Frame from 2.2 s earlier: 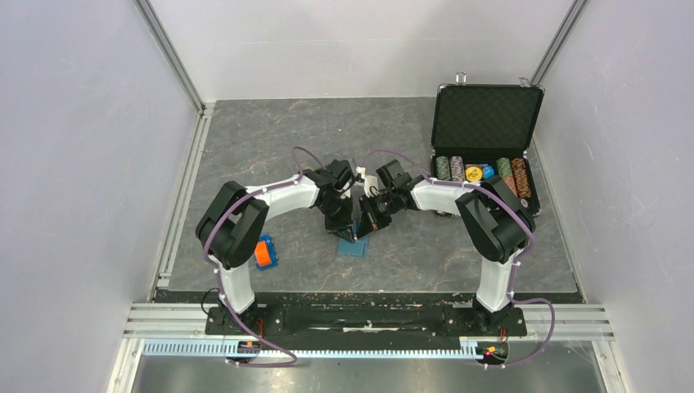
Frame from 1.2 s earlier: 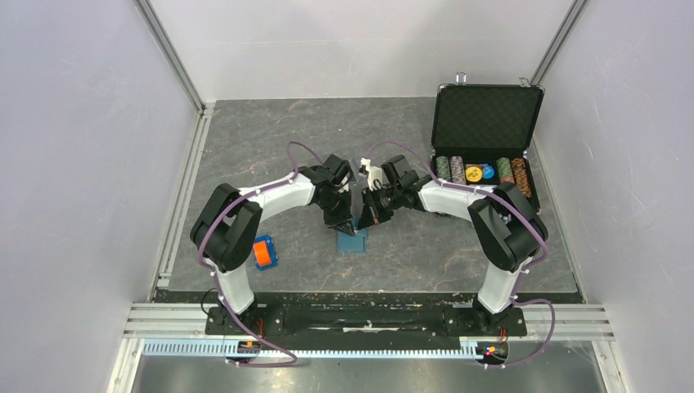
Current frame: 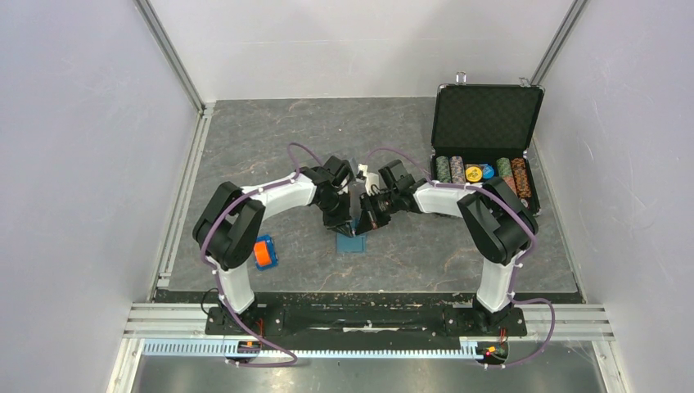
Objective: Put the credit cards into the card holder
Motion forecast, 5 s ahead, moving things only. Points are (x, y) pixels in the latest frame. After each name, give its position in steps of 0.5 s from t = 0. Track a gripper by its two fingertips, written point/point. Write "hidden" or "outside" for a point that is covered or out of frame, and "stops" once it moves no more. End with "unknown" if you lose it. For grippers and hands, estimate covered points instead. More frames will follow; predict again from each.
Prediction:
robot's right gripper: (356, 233)/(356, 233) (353, 225)/(353, 225) (352, 228)/(352, 228) (350, 237)/(350, 237) (345, 233)/(345, 233) (345, 238)/(345, 238) (350, 218)/(350, 218) (348, 224)/(348, 224) stops

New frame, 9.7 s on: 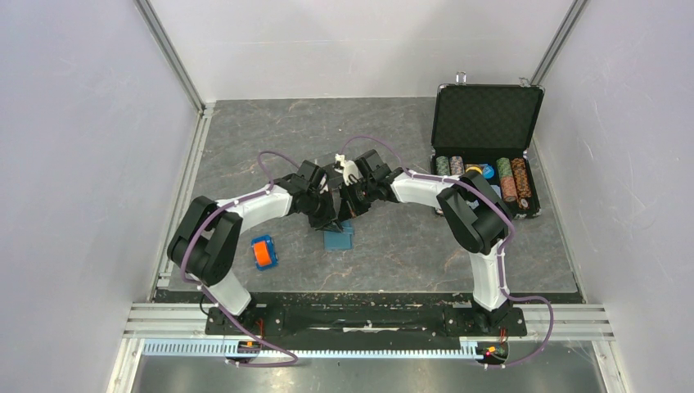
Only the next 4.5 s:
robot's left gripper: (341, 229)/(341, 229) (339, 231)/(339, 231) (339, 231)/(339, 231) (337, 232)/(337, 232) (338, 233)/(341, 231) (328, 209)/(347, 198) (277, 195)/(297, 185) (255, 198)/(282, 197) (255, 190)/(281, 191) (253, 187)/(279, 188)
robot's right gripper: (341, 219)/(341, 219) (341, 219)/(341, 219) (340, 219)/(340, 219) (341, 220)/(341, 220) (343, 219)/(343, 219) (361, 204)/(380, 198) (424, 214)/(451, 213) (449, 215)/(479, 215) (463, 195)/(495, 196) (463, 192)/(495, 192)

